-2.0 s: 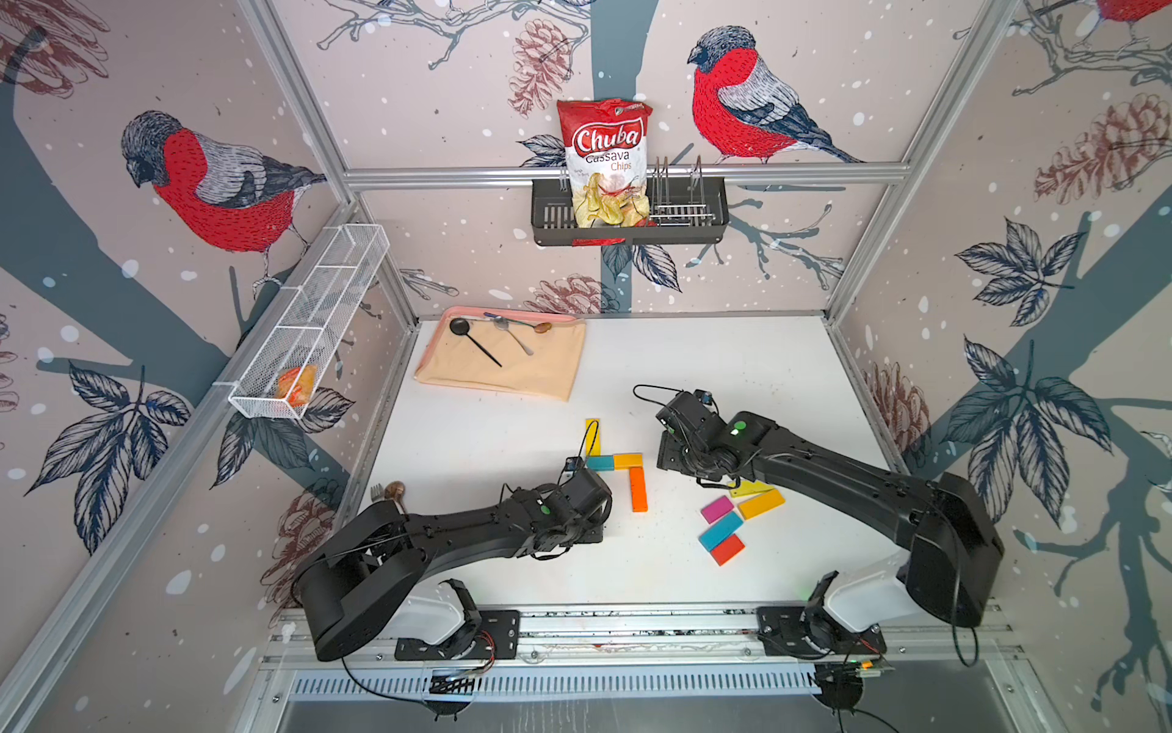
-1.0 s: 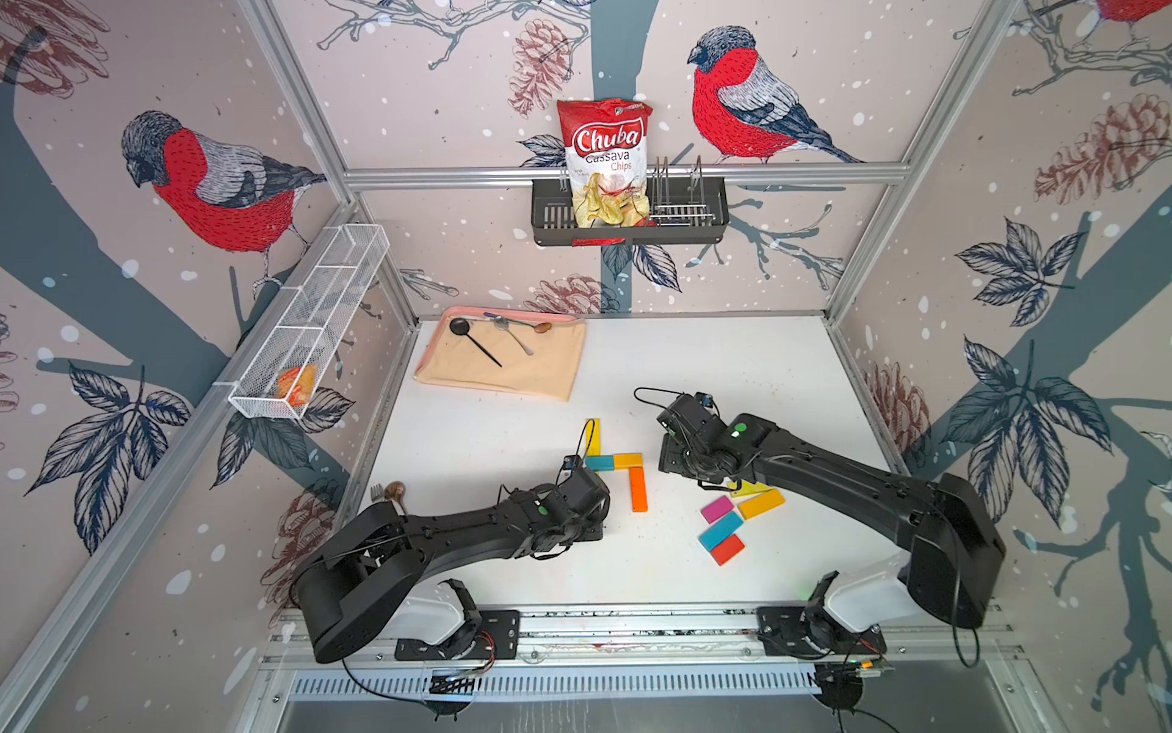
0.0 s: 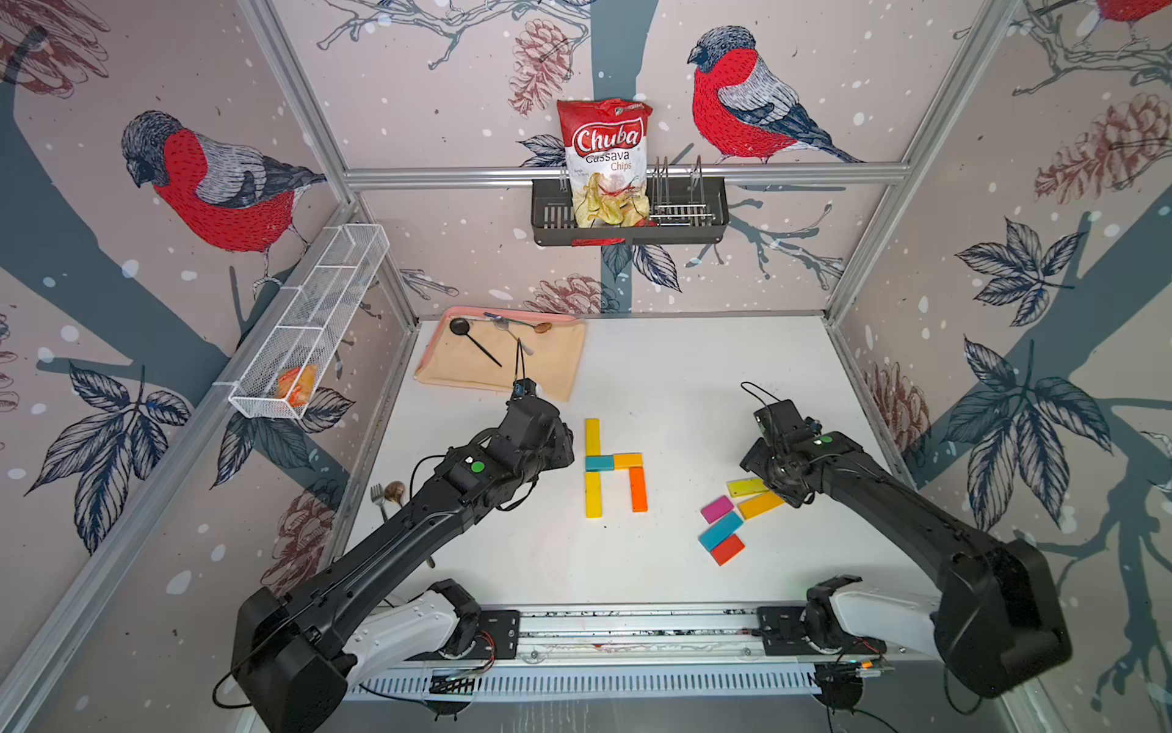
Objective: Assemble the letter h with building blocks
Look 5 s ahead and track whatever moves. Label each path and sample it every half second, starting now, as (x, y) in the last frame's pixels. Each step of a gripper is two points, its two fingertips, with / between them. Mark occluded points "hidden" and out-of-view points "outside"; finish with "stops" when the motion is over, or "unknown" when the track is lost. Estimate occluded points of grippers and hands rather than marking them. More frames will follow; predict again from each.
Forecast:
lemon yellow long block: (749, 487) (749, 487) (737, 477) (723, 464) (699, 449) (676, 440) (672, 437) (671, 441) (672, 443) hidden hidden
robot's left gripper: (545, 439)/(570, 435) (540, 450)/(565, 446) (539, 452)/(564, 448) (539, 456)/(563, 453) (534, 457)/(558, 453) (531, 460)/(554, 455) stops
robot's right gripper: (751, 464)/(782, 488) (733, 472)/(759, 489) (717, 474)/(742, 490) (739, 475)/(753, 487) (682, 441)/(693, 442) (666, 440)/(677, 440) (658, 437)/(677, 438) (661, 441)/(673, 441) (662, 443)/(681, 444) (667, 447)/(686, 448) (670, 450)/(685, 451)

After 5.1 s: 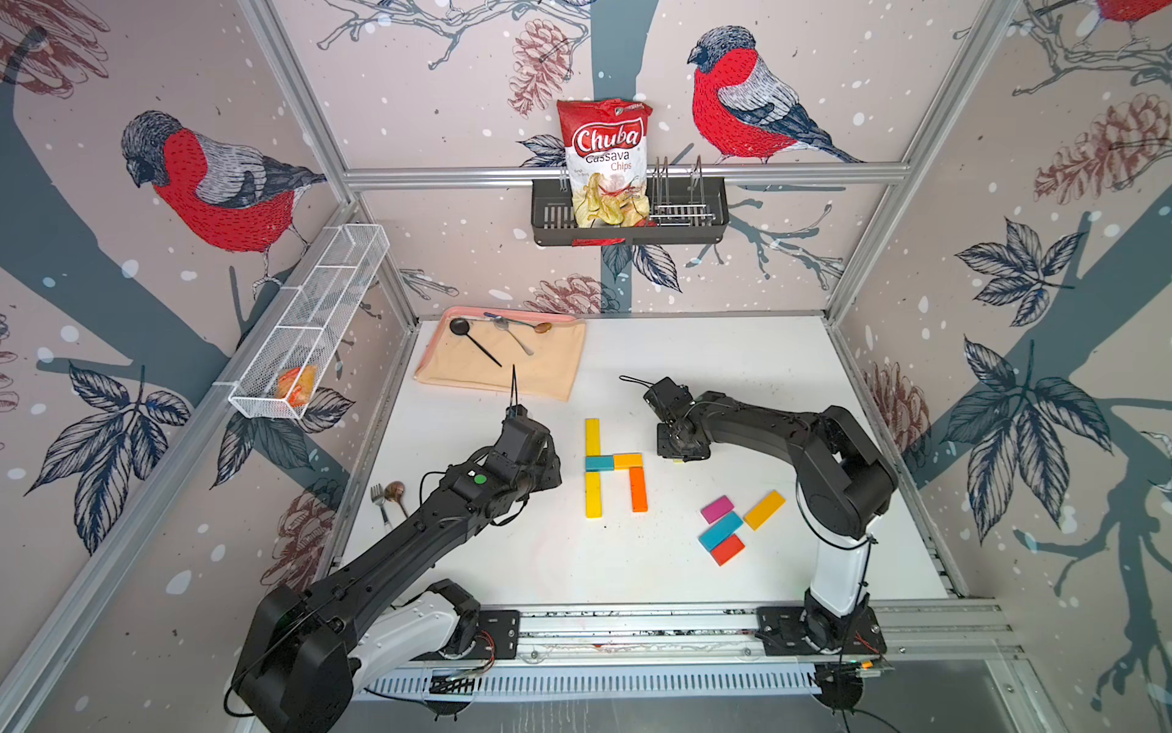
magenta short block: (716, 509) (716, 509) (716, 509) (712, 512) (705, 517) hidden hidden hidden hidden hidden (687, 469)
robot's right gripper: (670, 450)/(684, 450) (665, 448)/(690, 449) (692, 472)/(731, 475) (686, 501)/(722, 503) (683, 514)/(718, 514) (688, 491)/(715, 494) (676, 473)/(701, 476) (672, 467)/(697, 469) stops

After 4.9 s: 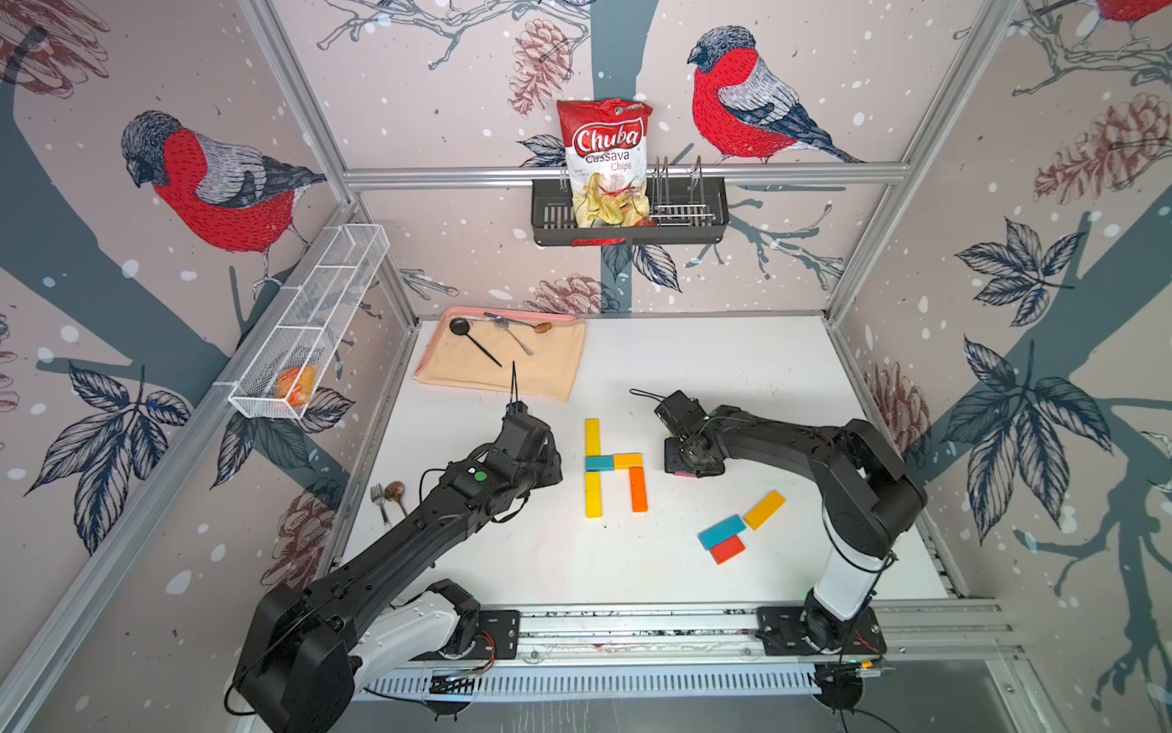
robot's right gripper: (672, 463)/(701, 465) (671, 464)/(703, 465) (674, 469)/(697, 471) (674, 468)/(699, 468) (671, 467)/(704, 467) (671, 464)/(706, 463) (698, 525)/(741, 528) (712, 536)/(758, 545) (692, 547)/(732, 546) (690, 554)/(723, 550) (688, 558)/(716, 556)

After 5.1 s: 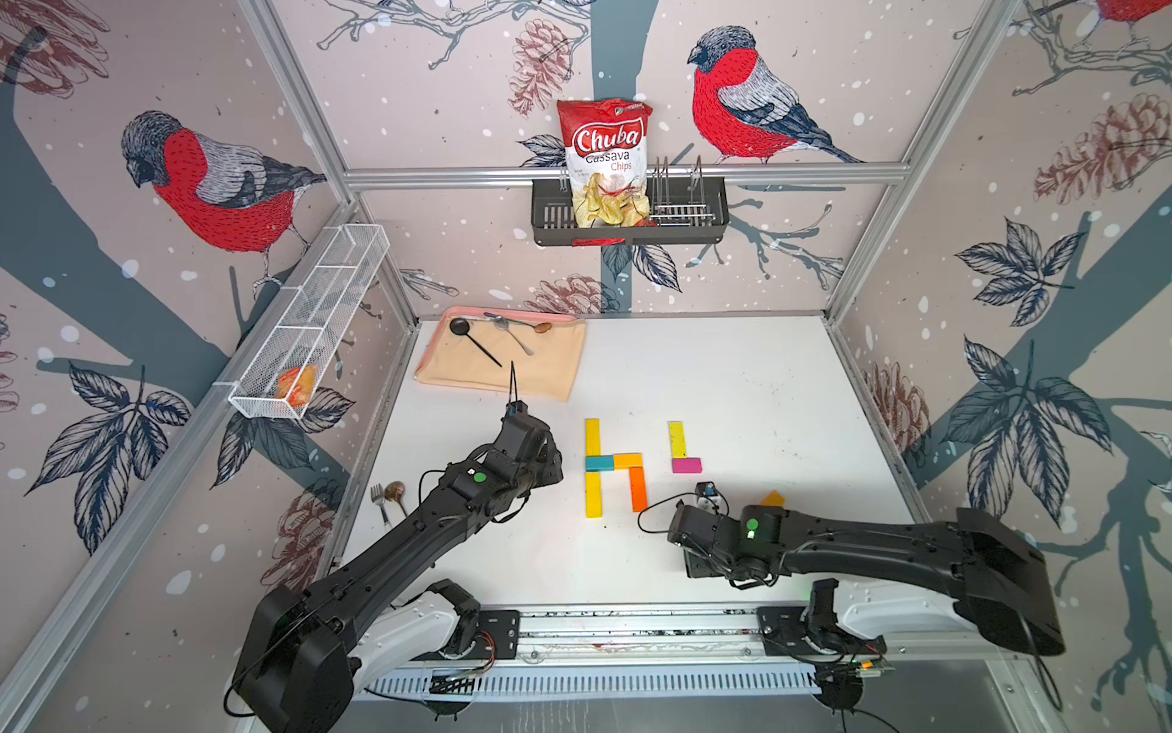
robot's right gripper: (687, 556)/(716, 554) (730, 469)/(757, 478) (717, 467)/(753, 474) (728, 446)/(766, 459) (738, 457)/(772, 469) (749, 477)/(766, 484) (727, 467)/(746, 473) (737, 452)/(756, 460) (724, 457)/(742, 463) (725, 454)/(748, 462) (729, 481)/(746, 486)

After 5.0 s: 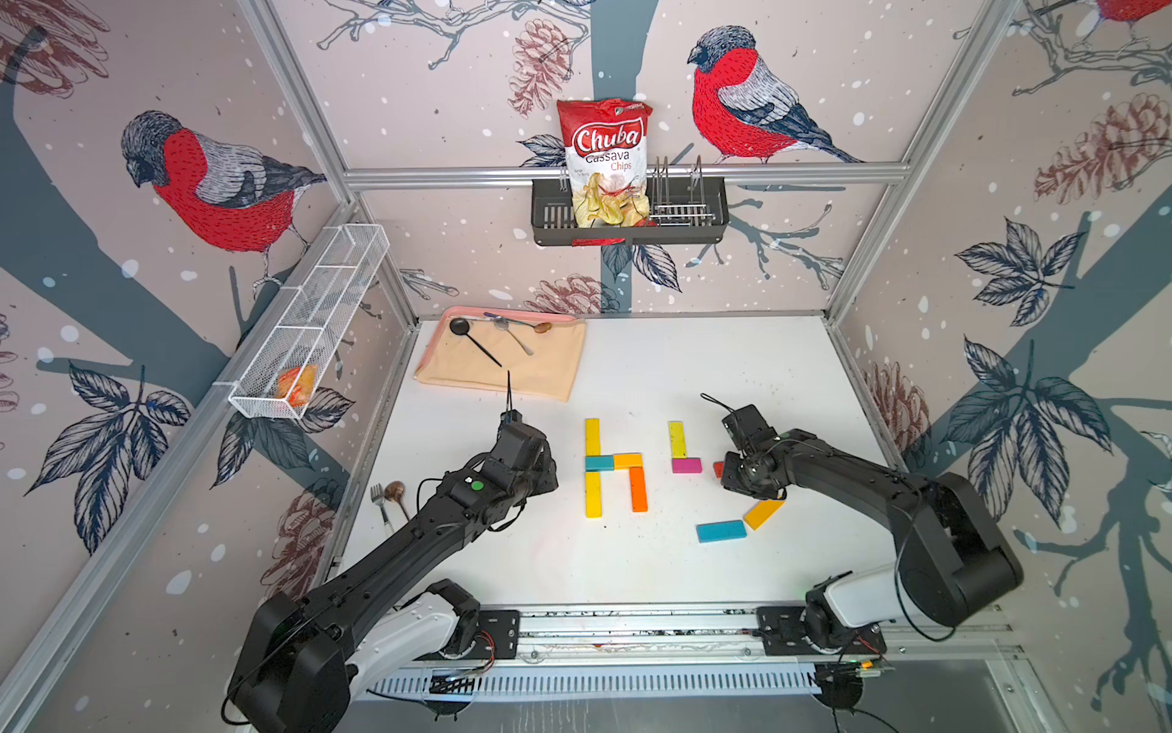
robot's right gripper: (729, 482)/(745, 487) (725, 470)/(742, 475) (729, 451)/(751, 460) (723, 452)/(746, 461) (721, 447)/(745, 456) (713, 452)/(737, 463) stops

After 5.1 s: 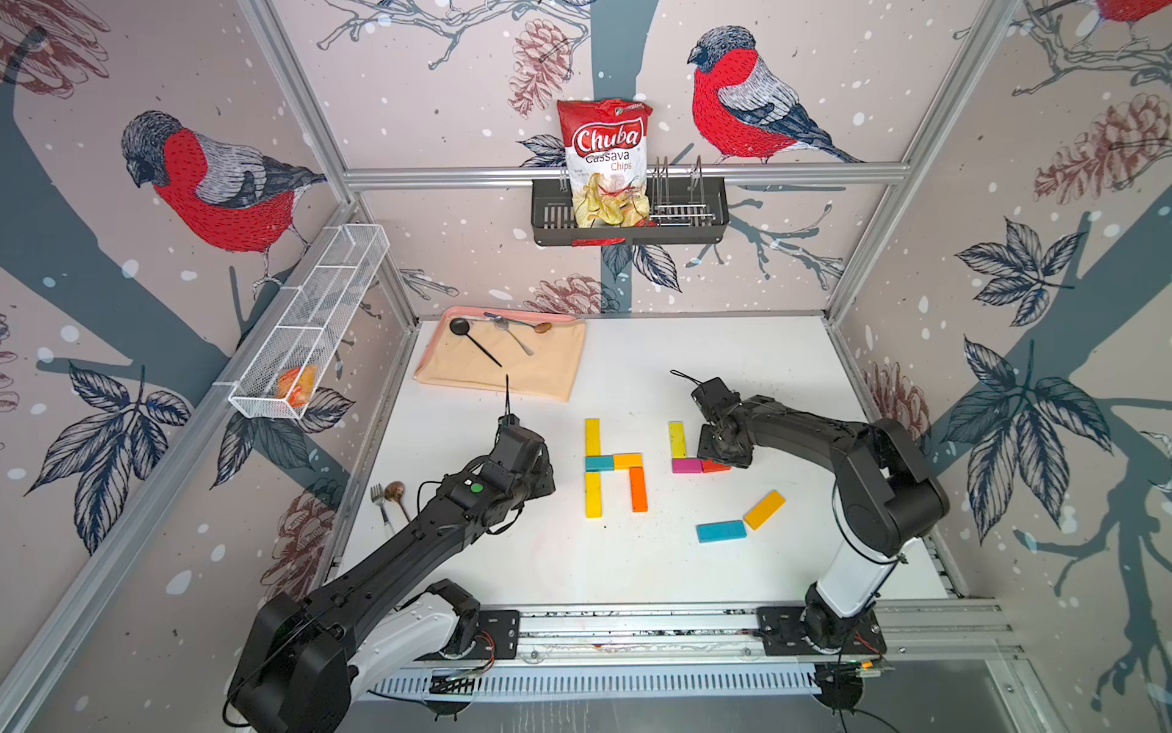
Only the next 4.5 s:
robot's left gripper: (528, 475)/(550, 469) (528, 475)/(550, 469) (528, 475)/(550, 469) (528, 475)/(550, 469) (531, 474)/(554, 468) (666, 482)/(693, 501) (702, 509)/(720, 531) (708, 523)/(724, 549) (716, 525)/(720, 530) (669, 497)/(691, 508)
robot's right gripper: (706, 452)/(731, 458) (702, 449)/(733, 458) (699, 451)/(729, 461) (699, 451)/(729, 461) (706, 447)/(737, 458) (775, 476)/(805, 499) (787, 475)/(812, 498) (787, 473)/(812, 496) (787, 466)/(810, 487) (746, 445)/(775, 460)

